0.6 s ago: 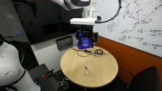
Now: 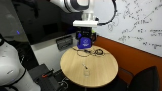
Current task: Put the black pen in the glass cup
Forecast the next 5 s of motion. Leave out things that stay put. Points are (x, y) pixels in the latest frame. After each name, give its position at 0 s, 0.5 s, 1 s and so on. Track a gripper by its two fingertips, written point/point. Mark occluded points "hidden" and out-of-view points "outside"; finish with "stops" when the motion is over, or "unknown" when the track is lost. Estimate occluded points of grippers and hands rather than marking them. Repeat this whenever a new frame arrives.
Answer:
gripper: (91, 46)/(81, 45) (86, 47)/(78, 48) (82, 49)/(76, 51) (82, 49)/(75, 51) (81, 52)/(75, 54) (83, 57)/(78, 59) (86, 60)/(81, 62) (86, 63)/(82, 64) (85, 64)/(84, 65) (84, 64)/(83, 64) (84, 63)/(84, 63)

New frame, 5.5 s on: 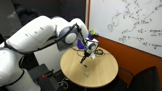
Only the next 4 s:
black pen: (83, 64) (82, 64) (82, 65) (82, 67) (84, 67) (85, 71) (86, 73) stops
gripper: (81, 63)/(81, 63) (80, 62)/(80, 62) (80, 63)/(80, 63) (80, 65)/(80, 65) (82, 65)/(82, 65) (85, 64)/(85, 65) (88, 60)/(86, 62) (87, 57)/(83, 58) (87, 55)/(81, 56)

